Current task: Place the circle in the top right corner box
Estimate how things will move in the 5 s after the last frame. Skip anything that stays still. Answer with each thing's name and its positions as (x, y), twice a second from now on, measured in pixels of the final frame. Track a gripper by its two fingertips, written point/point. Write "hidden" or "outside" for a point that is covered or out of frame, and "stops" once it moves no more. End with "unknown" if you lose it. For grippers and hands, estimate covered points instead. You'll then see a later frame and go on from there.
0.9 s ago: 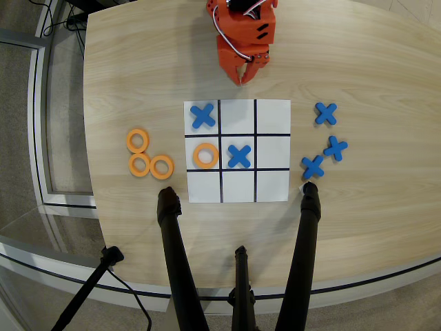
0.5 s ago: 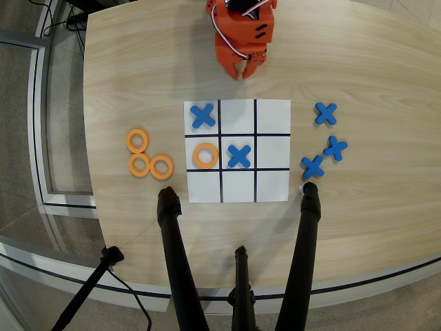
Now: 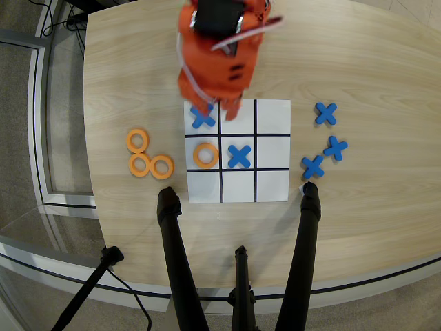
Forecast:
gripper: (210, 114)/(222, 117) (159, 156)/(172, 163) (165, 159)/(177, 166) (165, 173)/(177, 180) (167, 171)/(177, 176) (173, 161)/(179, 164) (178, 138)/(182, 140) (165, 115)/(168, 117) (150, 102)/(154, 104) (145, 104)/(147, 105) (189, 112)/(192, 113)

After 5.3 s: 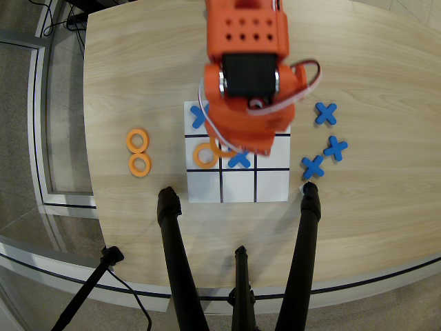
orange ring: (226, 141) hidden hidden hidden hidden hidden hidden (205, 188) stops
gripper: (236, 144)/(238, 144) (212, 192)/(214, 193) (212, 189)/(214, 190) (212, 190)/(214, 191) (212, 192)/(214, 193) (212, 193)/(216, 195) (210, 180)/(215, 182) (234, 84)/(240, 84) (233, 75)/(233, 75) (199, 67)/(199, 67) (175, 19)/(175, 19)

